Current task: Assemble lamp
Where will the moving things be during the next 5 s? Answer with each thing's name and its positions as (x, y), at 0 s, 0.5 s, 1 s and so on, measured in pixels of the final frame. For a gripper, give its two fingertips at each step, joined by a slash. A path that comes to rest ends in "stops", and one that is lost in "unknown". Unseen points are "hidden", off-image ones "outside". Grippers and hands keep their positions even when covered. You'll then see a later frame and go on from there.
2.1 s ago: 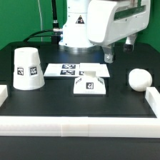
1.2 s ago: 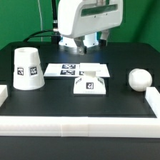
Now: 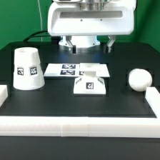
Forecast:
white lamp base: (90, 80) (90, 80) (90, 80) (90, 80) (90, 80) (91, 80) (106, 91) (128, 101) (138, 105) (140, 107) (140, 108)
gripper: (76, 53)/(104, 52) (76, 56)/(103, 57) (76, 66)/(103, 66) (78, 71)/(104, 71) (81, 70)/(101, 70) (82, 71)/(102, 71) (94, 80)/(117, 80) (117, 91)/(143, 90) (128, 98)/(155, 97) (128, 99)/(155, 98) (124, 90)/(158, 88)

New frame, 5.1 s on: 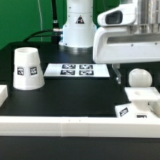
white lamp bulb: (140, 80) (140, 80) (140, 80) (140, 80) (140, 80) (140, 80) (140, 80) (140, 80) (140, 79) (140, 73) (140, 67)
gripper: (125, 84)/(159, 83) (124, 61)/(155, 59) (126, 58)/(156, 57) (124, 68)/(153, 67) (124, 64)/(153, 64) (123, 66)/(151, 65) (129, 69)/(157, 68) (129, 72)/(157, 70) (127, 80)/(154, 79) (127, 83)/(153, 83) (129, 83)/(151, 82)

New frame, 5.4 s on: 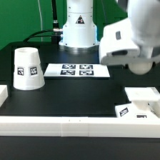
white lamp bulb: (140, 63) (138, 60) (137, 57) (138, 54) (144, 47) (145, 46) (146, 45) (148, 44) (147, 49) (146, 54) (145, 60)
gripper: (128, 63)/(151, 61) (128, 60)/(152, 57) (125, 57)/(151, 52) (125, 58)/(152, 54) (131, 48)/(159, 44) (131, 47)/outside (135, 42)/outside (134, 43)/outside (136, 47)/outside (133, 57)/outside (132, 59)/outside

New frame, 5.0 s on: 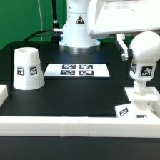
white lamp bulb: (145, 60) (144, 66) (144, 70) stops
gripper: (132, 59)/outside (131, 65)/outside (131, 69)/outside (130, 68)/(159, 66) (126, 65)/outside (128, 49)/outside (128, 52)/outside (125, 59)/outside (129, 64)/outside (130, 64)/(159, 59) (129, 63)/outside

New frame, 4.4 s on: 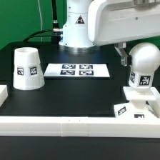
gripper: (130, 64)/(158, 59) (130, 63)/outside (128, 63)/(159, 61) (131, 61)/(155, 64) (135, 60)/(153, 65) (136, 60)/(157, 65) (133, 61)/outside (127, 63)/outside (126, 64)/outside (126, 65)/(158, 58) (135, 65)/(153, 58)

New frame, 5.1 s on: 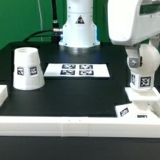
gripper: (137, 65)/(151, 58) (145, 67)/(143, 59) (149, 68)/(136, 60) (147, 67)/(136, 61) (142, 67)/(142, 61) (133, 66)/(152, 61) (129, 65)/(155, 62) (124, 64)/(156, 64) (128, 62)/(157, 66) (131, 61)/(156, 67) (138, 61)/(157, 68)

